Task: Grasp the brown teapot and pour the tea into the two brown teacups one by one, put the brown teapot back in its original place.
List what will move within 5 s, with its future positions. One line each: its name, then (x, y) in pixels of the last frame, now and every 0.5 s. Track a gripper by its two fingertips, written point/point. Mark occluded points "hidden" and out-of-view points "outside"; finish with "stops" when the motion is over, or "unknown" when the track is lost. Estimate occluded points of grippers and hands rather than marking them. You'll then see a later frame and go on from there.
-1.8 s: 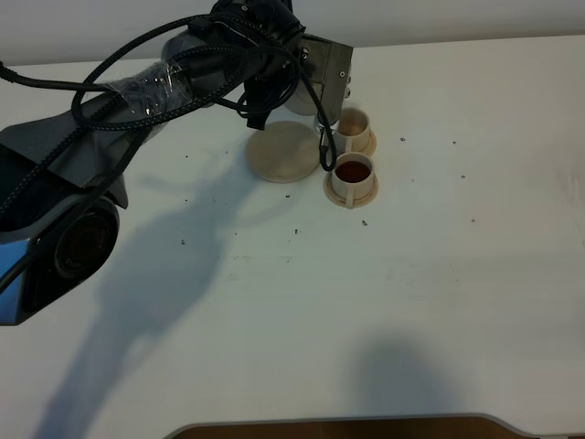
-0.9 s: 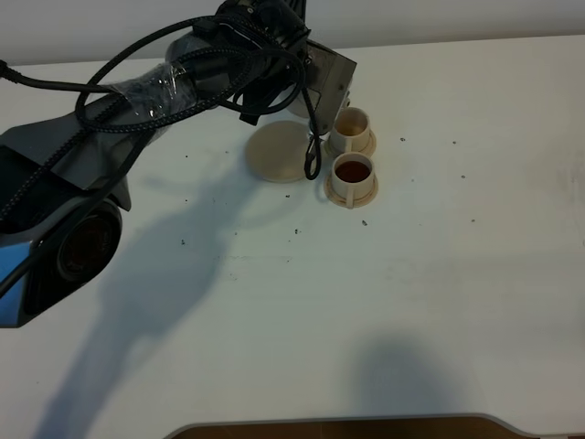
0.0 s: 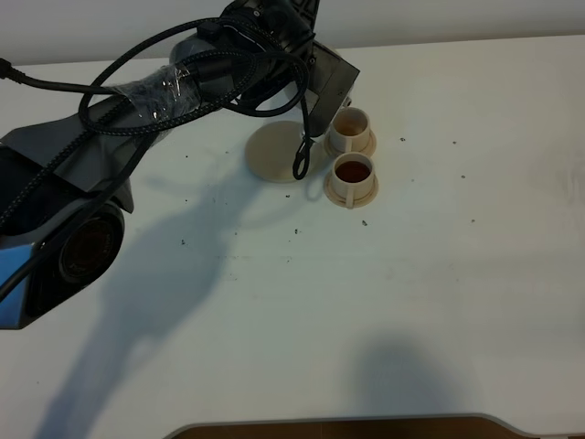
brown teapot: (316, 81) (320, 76) (323, 73) (324, 71) (326, 70) (327, 67) (328, 64) (328, 61) (329, 58) stops
black robot gripper: (283, 66)/(291, 71) (288, 58)/(295, 63) (292, 53)/(299, 59) (294, 50)/(301, 56) (297, 47)/(304, 53) (298, 44)/(306, 49) (300, 40)/(307, 45) (302, 36)/(309, 41) (304, 31)/(311, 36) stops

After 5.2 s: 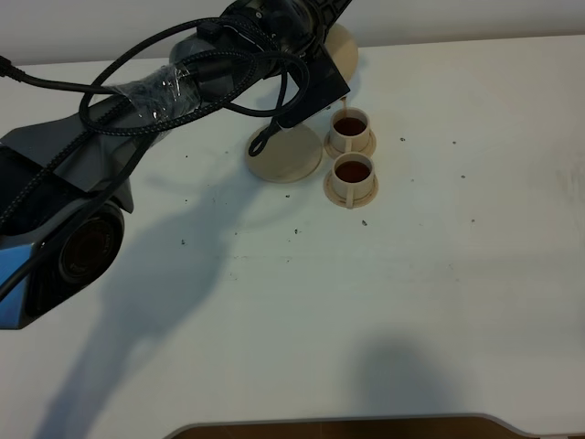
brown teapot: (329, 57) (329, 67) (328, 76) (309, 83) (294, 97) (300, 130) (302, 118) (284, 116) (285, 137) stops
black robot gripper: (305, 28)/(313, 34) (302, 41)/(309, 46) (299, 53)/(306, 58) (274, 73)/(282, 78) (255, 100)/(263, 106) (260, 139)/(269, 144) (259, 133)/(268, 137) (248, 135)/(257, 140) (253, 155)/(262, 160) (252, 160)/(262, 166) (244, 167)/(260, 175)

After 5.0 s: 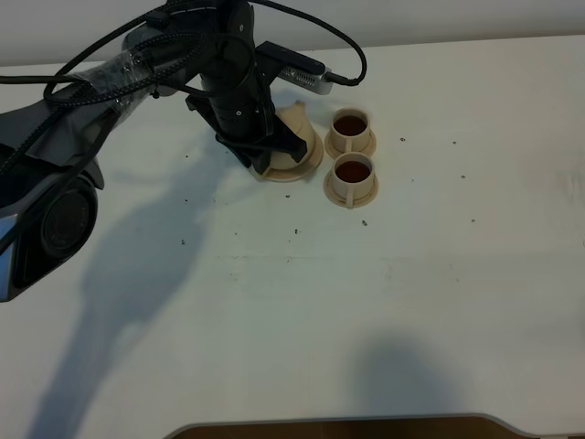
black robot gripper: (247, 166)/(261, 174) (216, 177)/(240, 189) (170, 216)/(201, 233) (119, 290)/(150, 310) outside outside outside outside outside outside outside

